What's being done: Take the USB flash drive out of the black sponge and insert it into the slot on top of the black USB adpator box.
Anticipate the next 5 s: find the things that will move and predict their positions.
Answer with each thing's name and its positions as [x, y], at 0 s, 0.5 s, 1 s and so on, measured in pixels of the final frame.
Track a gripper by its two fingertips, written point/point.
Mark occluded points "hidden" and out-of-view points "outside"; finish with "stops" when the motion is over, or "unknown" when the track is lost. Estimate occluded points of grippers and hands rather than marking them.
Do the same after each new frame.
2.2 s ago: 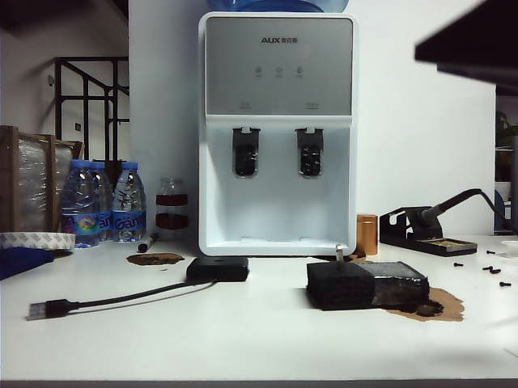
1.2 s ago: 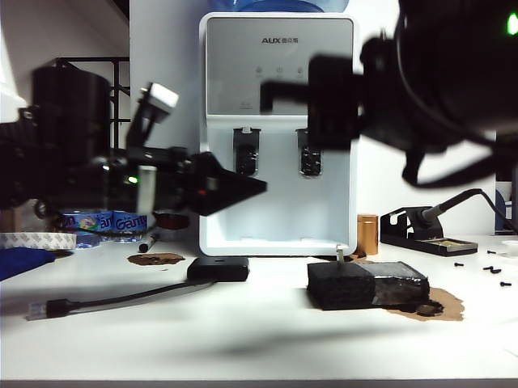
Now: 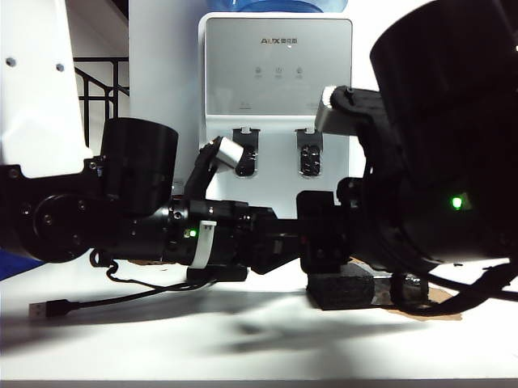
robot's left gripper: [316, 241]/[316, 241] [310, 259]/[310, 259] [310, 266]/[310, 266] [310, 265]/[310, 265] [310, 256]/[310, 256] [310, 262]/[310, 262] [309, 262]/[309, 262] [309, 264]/[309, 264] stops
robot's right gripper: [310, 239]/[339, 239] [326, 206]/[344, 206] [320, 229]/[335, 230] [321, 252]/[338, 253] [310, 224]/[343, 223] [322, 246]/[354, 244] [319, 235]/[338, 235] [321, 238]/[341, 238] [322, 249]/[344, 249] [335, 249]/[341, 249] [325, 193]/[330, 193]

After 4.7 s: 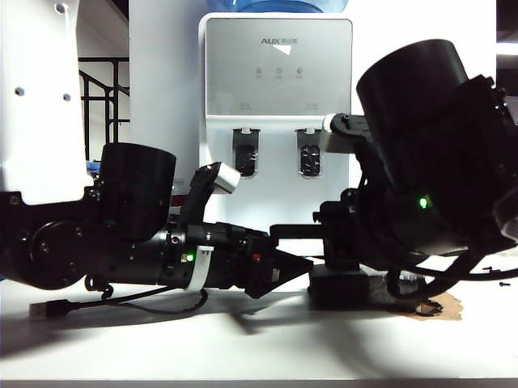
silver USB flash drive: hidden [316, 202] [269, 153] [240, 135] [212, 135] [198, 183] [207, 206] [216, 220] [218, 235] [218, 235] [219, 248]
black sponge block with tape: [367, 285] [357, 276] stops
robot's left gripper: [309, 264]/[309, 264] [309, 267]/[309, 267] [246, 230]/[246, 230] [138, 207]/[138, 207] [97, 209]/[97, 209] [114, 226]/[114, 226] [116, 226]/[116, 226] [117, 220]/[117, 220] stops
robot's right gripper: [334, 246]/[340, 246] [323, 190]/[328, 190] [266, 131]/[269, 133] [227, 84]/[229, 87] [203, 117]/[204, 118] [186, 169]/[187, 170] [216, 211]/[217, 211] [208, 212]/[209, 211] [206, 218]/[207, 217] [207, 222]/[208, 221] [207, 236]/[208, 235]

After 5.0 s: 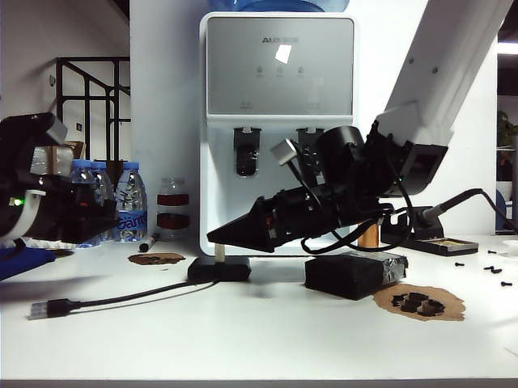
silver USB flash drive: [219, 249] [225, 246] [232, 243] [224, 246] [220, 247] [219, 247] [220, 247] [221, 248] stops
robot's left gripper: [116, 219]/[116, 219] [116, 219]/[116, 219] [116, 219]/[116, 219] [119, 219]/[119, 219] [121, 219]/[121, 219] [121, 219]/[121, 219] [121, 219]/[121, 219] [121, 219]/[121, 219] [122, 219]/[122, 219] [141, 231]/[141, 231] [142, 228]/[142, 228]
robot's right gripper: [208, 236]/[209, 235] [209, 232]/[210, 231] [222, 229]/[223, 228] [217, 230]/[218, 230] [209, 233]/[210, 232] [209, 235]/[209, 234] [211, 237]/[211, 236] [212, 241]/[212, 240] [212, 240]/[213, 239] [212, 240]/[213, 239] [209, 245]/[210, 244]

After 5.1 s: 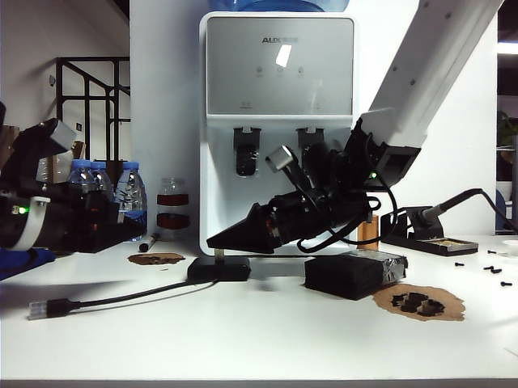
robot's left gripper: [142, 228]/[142, 228] [142, 228]/[142, 228] [142, 228]/[142, 228] [142, 228]/[142, 228] [142, 228]/[142, 228] [142, 228]/[142, 228] [142, 228]/[142, 228] [138, 206]/[138, 206] [126, 122]/[126, 122] outside outside
robot's right gripper: [209, 247]/[210, 246] [216, 255]/[217, 254] [219, 261]/[220, 261] [215, 268]/[216, 267] [214, 278]/[219, 273] [214, 286]/[224, 278] [223, 268]/[238, 263] [233, 207]/[235, 207] [254, 148]/[255, 148] [366, 60]/[369, 61] outside

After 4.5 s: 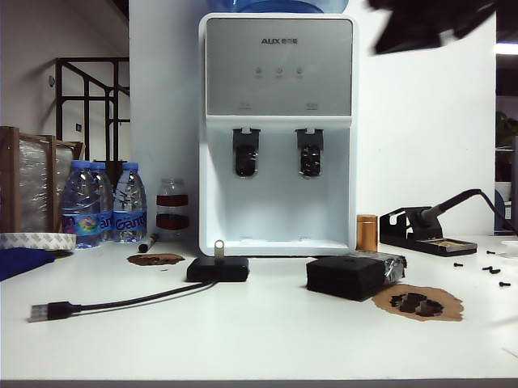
robot's right gripper: [372, 58]/[374, 58] outside outside outside outside outside outside outside stops

